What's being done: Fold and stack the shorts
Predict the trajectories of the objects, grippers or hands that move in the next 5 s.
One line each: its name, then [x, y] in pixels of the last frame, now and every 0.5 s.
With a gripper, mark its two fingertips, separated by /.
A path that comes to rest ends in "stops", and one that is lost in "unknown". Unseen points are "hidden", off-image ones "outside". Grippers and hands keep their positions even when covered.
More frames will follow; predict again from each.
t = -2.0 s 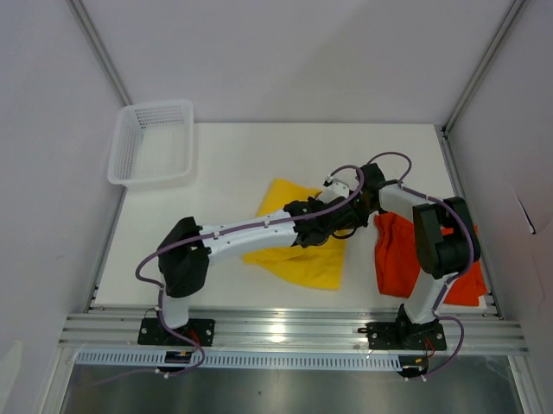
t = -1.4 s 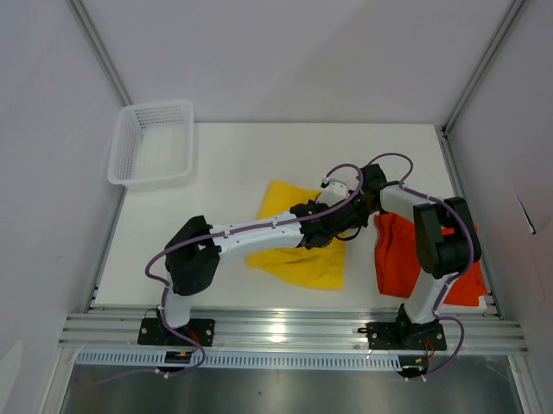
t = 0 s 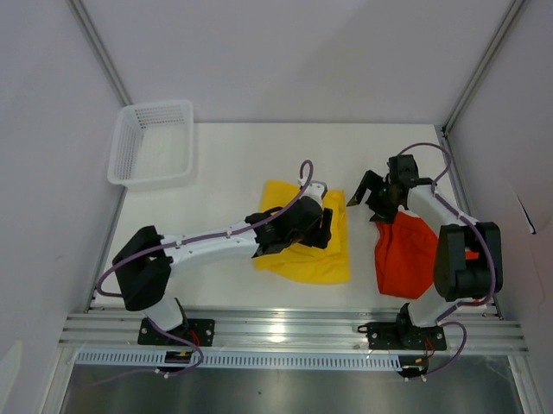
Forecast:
yellow shorts: [304, 232] [304, 232] [305, 232] [298, 233] [290, 235] [286, 235] [286, 235] [286, 235] [287, 235] [297, 228] [302, 225]
robot's left gripper: [310, 230]/[330, 236] [313, 242]/[329, 248] [325, 252]/[338, 259] [326, 253]/[343, 262] [266, 233]/[285, 237] [245, 232]/[263, 232] [239, 233]/[258, 233] [235, 231]/[254, 231] [230, 233]/[249, 233] [231, 231]/[250, 230] [236, 224]/[260, 221]
robot's right gripper: [348, 205]/[369, 218] [324, 214]/[350, 221] [326, 228]/[345, 230] [316, 219]/[330, 217] [295, 219]/[309, 204] [295, 183]/[322, 176] [296, 246]/[320, 259] [297, 254]/[312, 278] [297, 262]/[301, 271] [339, 253]/[339, 253] [332, 233]/[353, 239]

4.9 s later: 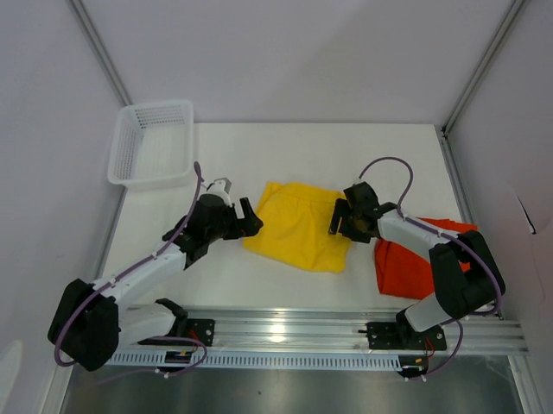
yellow shorts: [302, 225] [302, 225] [302, 225] [302, 225] [302, 226] [302, 229] [304, 231] [310, 231] [355, 223] [394, 242] [424, 254]
robot's left gripper: [236, 226]/[261, 223] [243, 218]/[265, 214] [248, 221]/[269, 217] [256, 213]/[272, 209] [268, 215]/[271, 215] [272, 219]/[272, 219] [279, 218]/[279, 218] [294, 217]/[294, 217] [336, 218]/[336, 218] [390, 238]/[390, 238] [402, 245]/[402, 245]
robot's right gripper: [331, 232]/[351, 238] [336, 234]/[357, 242] [337, 231]/[356, 240] [339, 231]/[347, 235] [339, 233]/[340, 233] [339, 224]/[339, 224] [331, 224]/[331, 224] [325, 220]/[325, 220] [373, 208]/[373, 208] [433, 234]/[433, 234] [448, 244]/[448, 244]

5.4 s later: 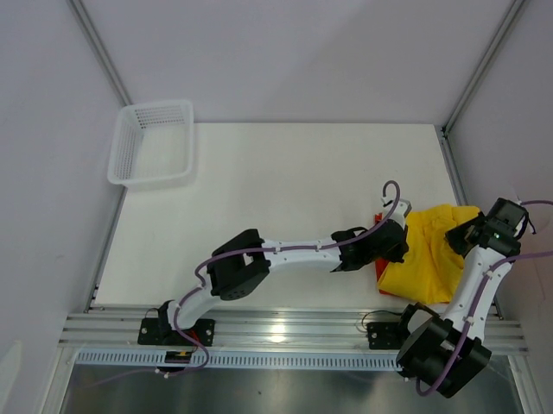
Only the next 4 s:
robot's left gripper: [407, 248]/[407, 248] [406, 246]/[406, 246] [394, 244]/[413, 250] [373, 225]/[397, 229] [384, 226]/[407, 230] [386, 236]/[396, 237] [381, 238]/[394, 239] [328, 189]/[351, 190] [228, 221]/[251, 220]
robot's right gripper: [448, 238]/[448, 238] [452, 239]/[452, 239] [456, 231]/[464, 250] [473, 208]/[485, 228] [425, 220]/[425, 220] [410, 235]/[410, 235] [423, 212]/[424, 213] [376, 181]/[397, 190] [320, 225]/[347, 217]

